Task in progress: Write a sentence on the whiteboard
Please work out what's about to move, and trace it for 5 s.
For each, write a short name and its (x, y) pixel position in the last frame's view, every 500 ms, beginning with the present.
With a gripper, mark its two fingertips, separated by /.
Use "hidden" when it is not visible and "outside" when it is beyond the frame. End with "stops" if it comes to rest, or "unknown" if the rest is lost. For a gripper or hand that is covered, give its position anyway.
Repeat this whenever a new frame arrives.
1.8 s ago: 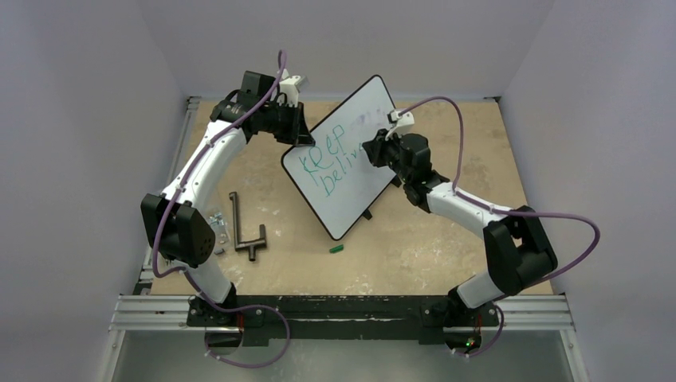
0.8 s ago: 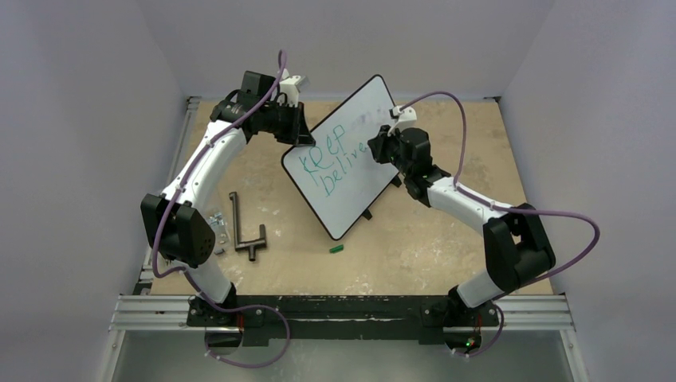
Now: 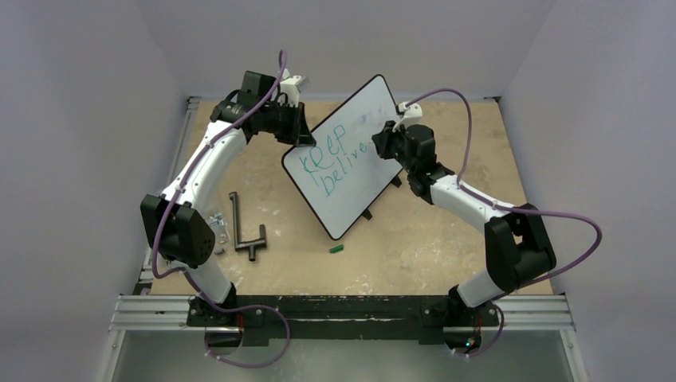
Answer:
white marker with green ink: (379, 139) (379, 131) (377, 132) (380, 140) (378, 131) (377, 126) (379, 124) (383, 120) (382, 126) (383, 129) (385, 134)
robot's right gripper: (374, 136)/(377, 136) (374, 128)/(377, 127) (372, 128)/(374, 128) (376, 140)/(379, 140) (374, 126)/(377, 126) (367, 124)/(369, 124) (377, 121)/(379, 121) (380, 116)/(382, 116) (378, 123)/(381, 123) (379, 126)/(381, 126) (381, 132)/(383, 132)

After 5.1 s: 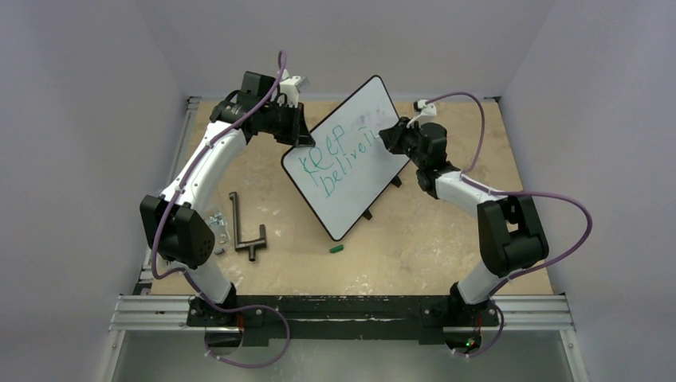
white marker with green ink: (386, 135) (383, 127) (383, 123) (387, 125) (389, 129) (393, 122) (395, 116) stops
robot's right gripper: (381, 132)/(383, 132) (378, 124)/(380, 124) (379, 119)/(381, 119) (383, 125)/(385, 125) (385, 127)/(387, 127) (393, 118)/(395, 119) (391, 112)/(394, 112) (389, 110)/(391, 110) (385, 111)/(387, 111) stops

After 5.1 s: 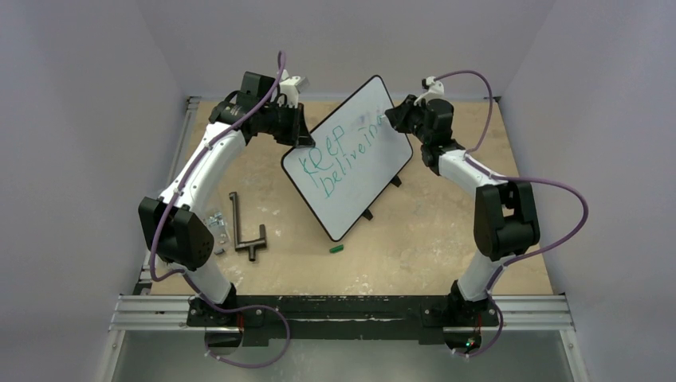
white marker with green ink: (391, 114) (391, 115) (392, 124) (393, 130) (393, 133) (394, 137) (392, 149) (386, 165) (377, 180) (369, 193) (368, 198)
robot's right gripper: (387, 112)/(389, 112) (387, 110)/(389, 110) (388, 124)/(391, 125) (388, 128)/(391, 128) (386, 127)/(388, 128) (389, 127)/(391, 127) (389, 149)/(391, 149) (381, 160)/(383, 160) (369, 179)/(371, 178) (362, 191)/(363, 190) (362, 196)/(364, 195)

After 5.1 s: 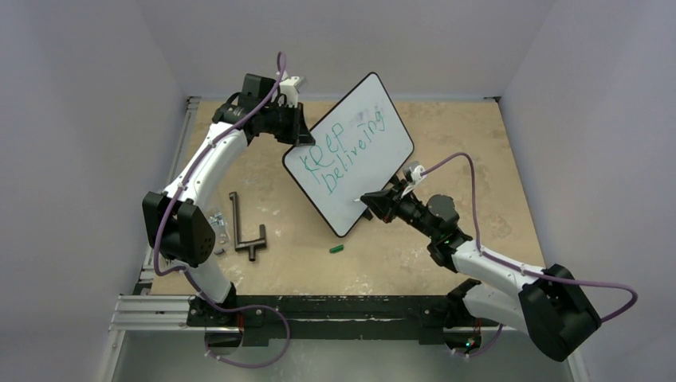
white marker with green ink: (368, 199) (363, 198) (357, 194) (350, 197) (346, 201) (348, 204) (354, 202) (352, 208) (347, 213) (341, 207) (348, 195)
robot's right gripper: (362, 196)/(363, 194) (357, 195)/(359, 194) (351, 191)/(353, 189) (344, 193)/(345, 192) (338, 198)/(339, 197) (342, 200)/(344, 199) (349, 198)/(351, 197) (348, 203)/(350, 202) (341, 213)/(343, 212) (333, 203)/(335, 201) (340, 191)/(342, 190)

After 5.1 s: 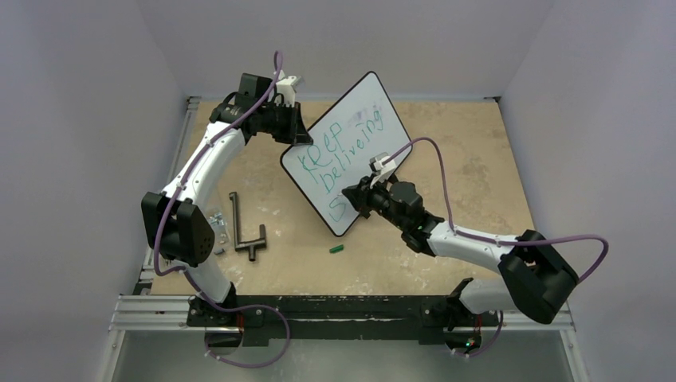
white marker with green ink: (350, 192) (354, 192) (356, 190) (361, 188) (357, 179) (353, 178) (357, 186) (362, 199) (363, 198) (362, 185) (368, 178)
robot's right gripper: (344, 189)/(346, 188) (348, 190)/(351, 189) (349, 188)/(351, 187) (356, 184)/(358, 183) (353, 177)/(355, 176) (347, 175)/(350, 174) (351, 182)/(353, 181) (357, 196)/(359, 195) (359, 197)/(362, 197) (358, 183)/(360, 182) (363, 175)/(366, 174)

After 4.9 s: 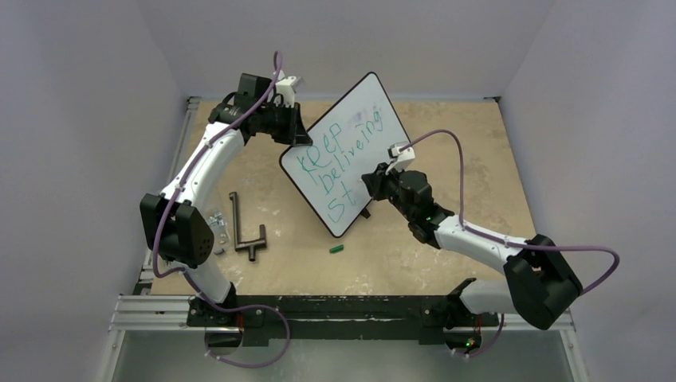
robot's right gripper: (363, 175)/(366, 174) (357, 175)/(359, 174) (356, 174)/(358, 173) (361, 189)/(364, 189) (358, 184)/(361, 183) (356, 170)/(359, 169) (361, 166)/(363, 166) (368, 160)/(371, 160) (365, 165)/(367, 165) (363, 168)/(365, 167) (364, 175)/(366, 175)

